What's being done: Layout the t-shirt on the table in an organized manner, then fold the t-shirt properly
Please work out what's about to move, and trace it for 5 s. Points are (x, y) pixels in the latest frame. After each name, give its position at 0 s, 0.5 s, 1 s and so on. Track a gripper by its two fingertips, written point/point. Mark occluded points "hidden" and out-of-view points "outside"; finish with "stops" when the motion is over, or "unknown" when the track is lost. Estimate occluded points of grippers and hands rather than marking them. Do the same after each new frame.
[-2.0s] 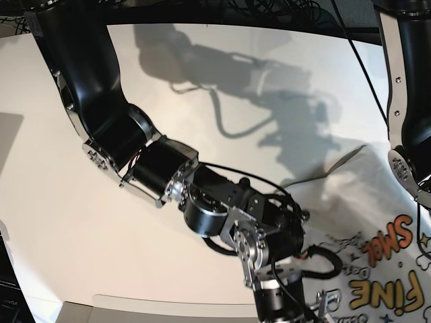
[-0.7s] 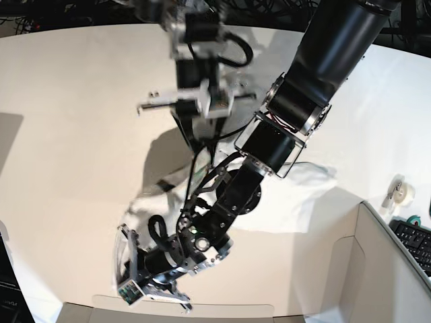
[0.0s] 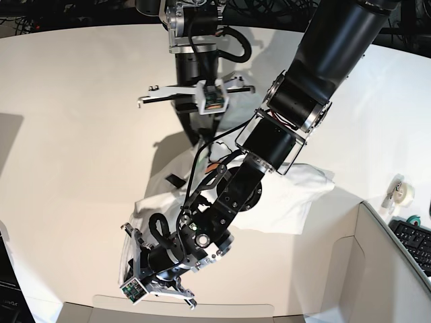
white printed t-shirt: (215, 182) (206, 174) (187, 149) (183, 147) (181, 140) stops
robot's left gripper: (130, 291)/(130, 290) (129, 296)/(128, 295) (100, 258)/(100, 257) (53, 155)/(50, 142) (59, 175)/(45, 147) (137, 224)/(113, 201) (204, 221)/(178, 204) (235, 193)/(233, 192) (229, 144)/(227, 142) (183, 133)/(181, 131) (189, 116)/(188, 114)
robot's right gripper: (206, 148)/(204, 148) (154, 109)/(152, 109) (121, 76)/(119, 75) (124, 75)/(122, 75) (121, 78)/(120, 78) (110, 84)/(108, 84) (103, 103)/(83, 100) (84, 129)/(81, 128) (108, 109)/(107, 109) (99, 116)/(99, 116) (98, 119)/(98, 119)

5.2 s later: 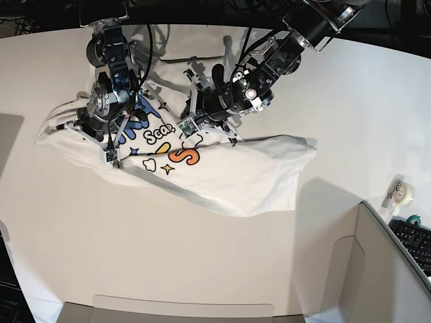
white printed t-shirt: (182, 139) (176, 139) (171, 138) (173, 129) (174, 124) (171, 125) (159, 129) (159, 129) (159, 129) (160, 131) (158, 138)
robot's left gripper: (195, 112)/(194, 110) (204, 102)/(203, 100) (210, 93)/(209, 91) (204, 90)/(201, 85) (245, 160)/(227, 146) (321, 193)/(303, 193) (318, 167)/(304, 171) (303, 162)/(289, 167) (289, 162)/(282, 167) (289, 181)/(288, 181) (270, 232)/(270, 232)
robot's right gripper: (91, 127)/(90, 128) (76, 177)/(76, 177) (70, 228)/(69, 228) (68, 202)/(68, 202) (124, 111)/(123, 111) (128, 83)/(127, 83) (106, 88)/(105, 88) (106, 88)/(105, 88) (106, 88)/(106, 88) (106, 87)/(105, 87) (105, 84)/(105, 84)

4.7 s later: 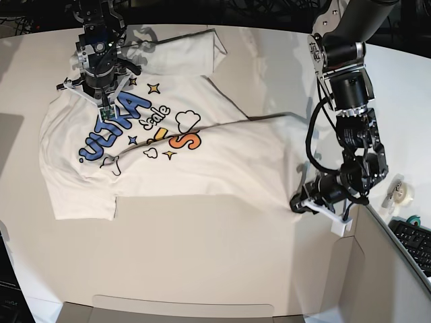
white printed t-shirt: (161, 133) (157, 141) (154, 152) (146, 153) (145, 149) (144, 145) stops
robot's left gripper: (290, 208)/(290, 208) (266, 238)/(265, 238) (257, 279)/(256, 279) (239, 294)/(237, 294) (267, 263)/(250, 269) (324, 229)/(308, 237) (306, 175)/(290, 178) (275, 166)/(255, 162) (272, 166)/(252, 161) (276, 176)/(259, 174) (270, 171)/(254, 169)
robot's right gripper: (106, 87)/(105, 87) (103, 82)/(102, 82) (100, 79)/(99, 79) (96, 75)/(96, 75) (97, 70)/(97, 70) (72, 103)/(72, 103) (102, 137)/(102, 137) (126, 135)/(126, 135) (126, 131)/(126, 131) (131, 125)/(130, 125) (131, 126)/(130, 126)

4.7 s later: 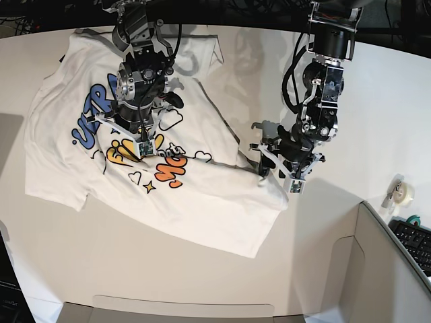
white printed t-shirt: (144, 144) (144, 144) (145, 144) (146, 143) (155, 137) (160, 137) stops
robot's left gripper: (276, 176)/(259, 174) (266, 169)/(249, 168) (260, 178)/(260, 178) (270, 182)/(270, 182) (291, 195)/(291, 194) (295, 177)/(277, 162) (317, 177)/(316, 177) (329, 190)/(318, 185) (321, 167)/(319, 167) (318, 160)/(316, 159) (317, 156)/(315, 155)
robot's right gripper: (131, 125)/(130, 125) (130, 127)/(130, 127) (130, 127)/(130, 127) (129, 123)/(129, 124) (130, 119)/(129, 119) (126, 117)/(126, 117) (126, 120)/(125, 120) (124, 115)/(124, 115) (123, 90)/(122, 90) (127, 66)/(127, 67) (75, 67)/(75, 67)

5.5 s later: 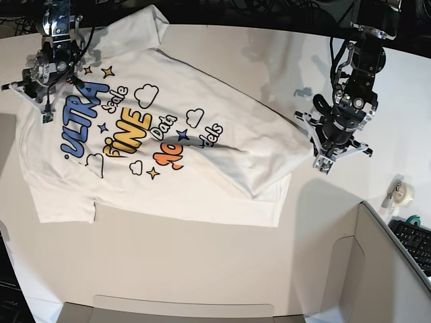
white printed t-shirt: (147, 132) (148, 132) (148, 132) (150, 131) (154, 129) (154, 129) (154, 129) (154, 128) stops
robot's left gripper: (317, 156)/(315, 155) (314, 161)/(297, 153) (263, 150)/(260, 148) (272, 117)/(269, 115) (265, 83)/(262, 81) (296, 132)/(293, 130) (296, 131)/(293, 129) (299, 113)/(296, 112) (303, 103)/(300, 101) (295, 80)/(292, 79) (308, 91)/(305, 89)
robot's right gripper: (35, 87)/(35, 87) (78, 95)/(78, 95) (94, 92)/(93, 92) (94, 97)/(93, 97) (95, 104)/(94, 104) (120, 86)/(120, 86) (128, 77)/(127, 77) (123, 82)/(122, 82) (108, 86)/(108, 86) (103, 96)/(103, 96) (107, 83)/(107, 83)

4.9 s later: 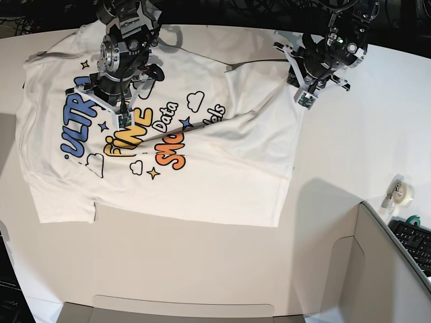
white printed t-shirt: (154, 125) (155, 125) (155, 120) (155, 110) (156, 108) (155, 107) (156, 107) (157, 108) (157, 108) (157, 109) (159, 112)
robot's left gripper: (299, 83)/(296, 82) (306, 94)/(303, 92) (306, 97)/(303, 96) (309, 95)/(305, 93) (308, 94)/(305, 93) (308, 94)/(305, 93) (310, 95)/(307, 93) (310, 114)/(303, 110) (283, 162)/(277, 159) (237, 200)/(232, 198) (256, 192)/(251, 190)
robot's right gripper: (106, 98)/(106, 98) (75, 66)/(74, 66) (81, 39)/(81, 39) (69, 16)/(69, 16) (66, 23)/(66, 24) (78, 27)/(78, 27) (101, 107)/(101, 107) (48, 125)/(48, 125) (59, 116)/(59, 116) (42, 111)/(42, 111) (46, 127)/(46, 127)

